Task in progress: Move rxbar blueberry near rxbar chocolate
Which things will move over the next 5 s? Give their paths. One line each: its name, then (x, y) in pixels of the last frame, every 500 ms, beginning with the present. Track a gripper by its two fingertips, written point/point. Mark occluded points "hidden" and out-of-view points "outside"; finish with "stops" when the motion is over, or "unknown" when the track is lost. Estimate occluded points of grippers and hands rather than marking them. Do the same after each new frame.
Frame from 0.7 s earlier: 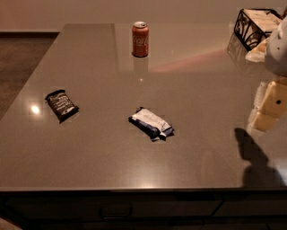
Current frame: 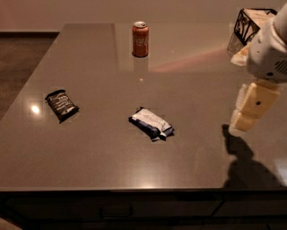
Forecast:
blue and white RXBAR blueberry bar: (151, 124) (151, 124) (151, 124) (151, 124) (151, 124) (151, 124) (151, 124) (150, 123) (143, 117) (128, 105) (108, 97)
robot gripper: (234, 134)/(232, 61) (210, 138)/(211, 71) (185, 142)/(190, 81) (166, 145)/(174, 89) (156, 145)/(167, 95) (149, 144)/(161, 101) (146, 140)/(155, 109) (145, 133)/(150, 118) (139, 125)/(143, 115) (125, 113)/(128, 104) (105, 106)/(108, 97)

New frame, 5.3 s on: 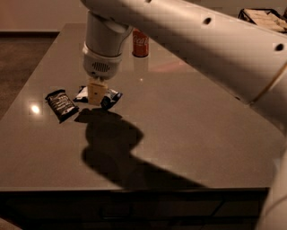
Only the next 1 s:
blue and white RXBAR blueberry bar: (98, 97) (98, 103) (102, 113)
robot gripper: (95, 105)/(97, 96) (93, 110)/(96, 97) (92, 115)/(96, 91)

